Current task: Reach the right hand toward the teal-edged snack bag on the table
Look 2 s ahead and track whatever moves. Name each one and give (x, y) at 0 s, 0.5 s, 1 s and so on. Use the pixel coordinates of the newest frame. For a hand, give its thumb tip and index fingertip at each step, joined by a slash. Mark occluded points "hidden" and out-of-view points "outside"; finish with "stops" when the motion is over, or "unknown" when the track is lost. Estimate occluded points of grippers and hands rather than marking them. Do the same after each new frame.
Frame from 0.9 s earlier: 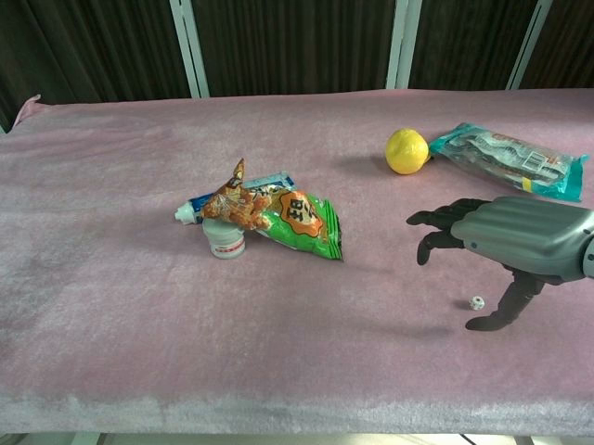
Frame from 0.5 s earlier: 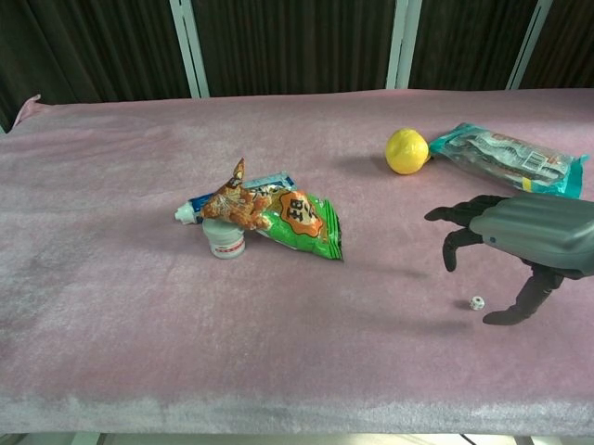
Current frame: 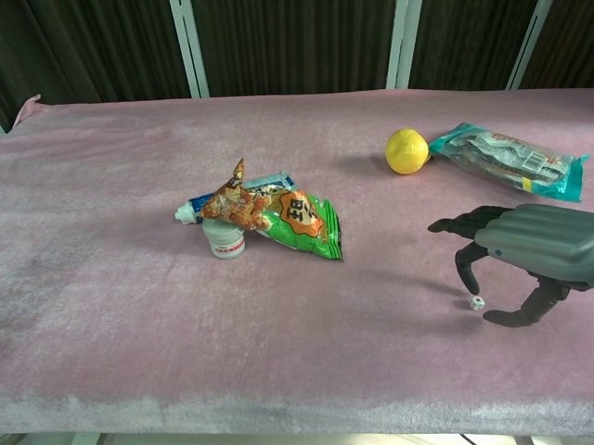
small white die: (477, 303) (477, 304) (479, 298) (417, 253) (361, 232)
five-fingered robot hand: (484, 315)/(475, 292) (475, 313)/(475, 299) (472, 306)/(479, 294) (497, 157)/(464, 64) outside

